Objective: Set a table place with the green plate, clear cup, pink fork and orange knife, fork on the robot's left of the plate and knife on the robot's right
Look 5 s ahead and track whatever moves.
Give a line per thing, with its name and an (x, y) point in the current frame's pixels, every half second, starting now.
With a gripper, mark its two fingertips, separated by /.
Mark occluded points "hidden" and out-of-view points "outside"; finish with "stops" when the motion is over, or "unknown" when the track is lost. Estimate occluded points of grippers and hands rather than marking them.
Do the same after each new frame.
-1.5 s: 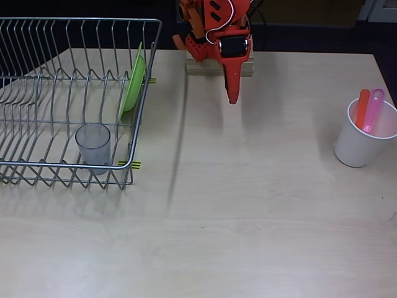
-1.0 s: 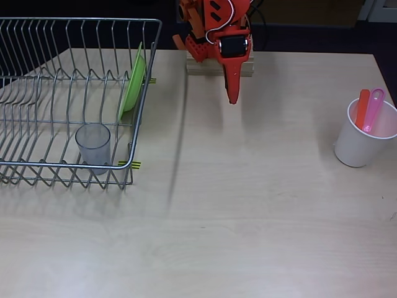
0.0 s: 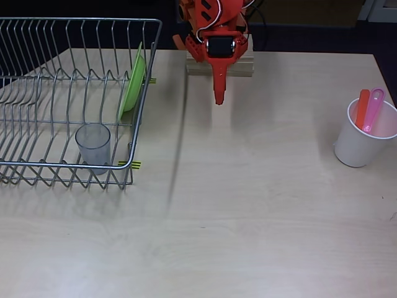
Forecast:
green plate: (132, 83) (132, 83) (132, 83) (132, 83) (132, 83) (132, 83) (132, 83) (132, 83) (131, 84) (130, 84) (124, 57)
gripper: (220, 104)/(220, 104) (213, 104)/(213, 104) (223, 106)/(223, 106) (240, 56)/(240, 56) (226, 34)/(226, 34) (189, 41)/(184, 41) (169, 57)/(149, 56) (150, 56)/(131, 55) (147, 60)/(132, 61) (142, 65)/(139, 65) (132, 34)/(132, 34)

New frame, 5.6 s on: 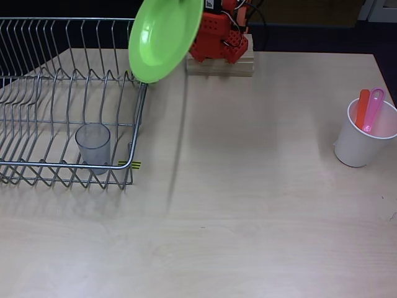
green plate: (166, 34) (226, 116) (246, 153) (239, 161) (235, 164) (237, 160) (254, 150) (252, 152) (245, 160) stops
gripper: (186, 1)/(186, 1) (246, 96)/(246, 96) (267, 134)/(267, 134) (261, 137)/(260, 137) (247, 146)/(245, 147) (261, 137)/(247, 142) (276, 131)/(256, 138) (276, 128)/(249, 138) (268, 133)/(233, 147) (281, 129)/(244, 145) (249, 125)/(223, 136)

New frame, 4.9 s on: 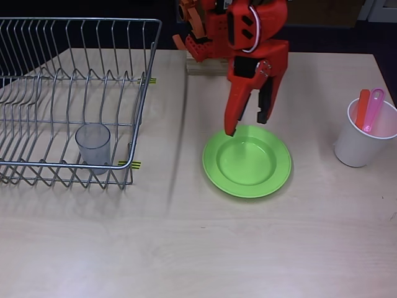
clear cup: (94, 147) (94, 147) (94, 147) (94, 147) (94, 147) (94, 147) (94, 145) (91, 129) (111, 112) (169, 123) (226, 187)
gripper: (266, 124)/(239, 140) (192, 103)/(174, 103) (126, 80)/(111, 83) (106, 87)/(92, 111) (101, 102)/(90, 144) (101, 116)/(91, 161) (103, 126)/(92, 164) (100, 130)/(91, 152) (100, 74)/(90, 92) (167, 110)/(171, 130) (225, 173)/(228, 204)

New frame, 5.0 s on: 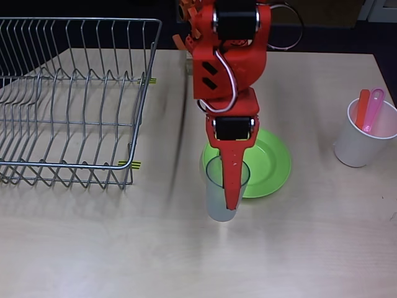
clear cup: (226, 187) (239, 202) (247, 214) stops
gripper: (225, 173)/(228, 204) (243, 188)/(241, 222) (255, 196)/(253, 237) (256, 190)/(252, 243) (284, 149)/(283, 189) (319, 91)/(312, 110) (357, 79)/(356, 91) (368, 81)/(369, 98) (364, 88)/(365, 103) (362, 95)/(362, 98) (366, 92)/(366, 92)

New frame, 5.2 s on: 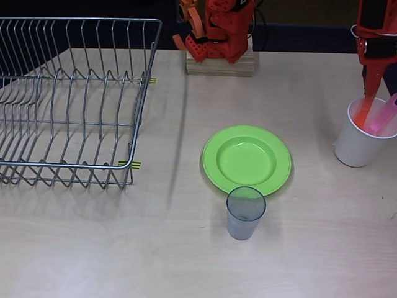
orange knife: (362, 117) (370, 100) (377, 74) (360, 34) (254, 78) (208, 120) (194, 133) (193, 150) (192, 158) (189, 160) (190, 166)
gripper: (368, 89)/(368, 89) (370, 83)/(370, 83) (378, 48)/(378, 48) (350, 0)/(350, 0) (250, 51)/(250, 51) (213, 95)/(213, 95) (200, 111)/(200, 111) (200, 126)/(200, 126) (200, 131)/(199, 132) (195, 127)/(188, 134) (199, 127)/(190, 136)

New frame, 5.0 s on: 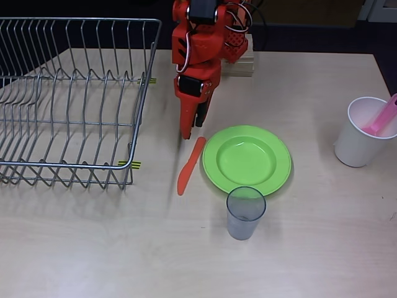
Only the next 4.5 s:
gripper: (199, 127)/(190, 136) (239, 115)/(234, 123) (318, 85)/(304, 97) (379, 82)/(353, 92) outside/(389, 93) outside/(389, 109) outside outside/(393, 109) outside outside

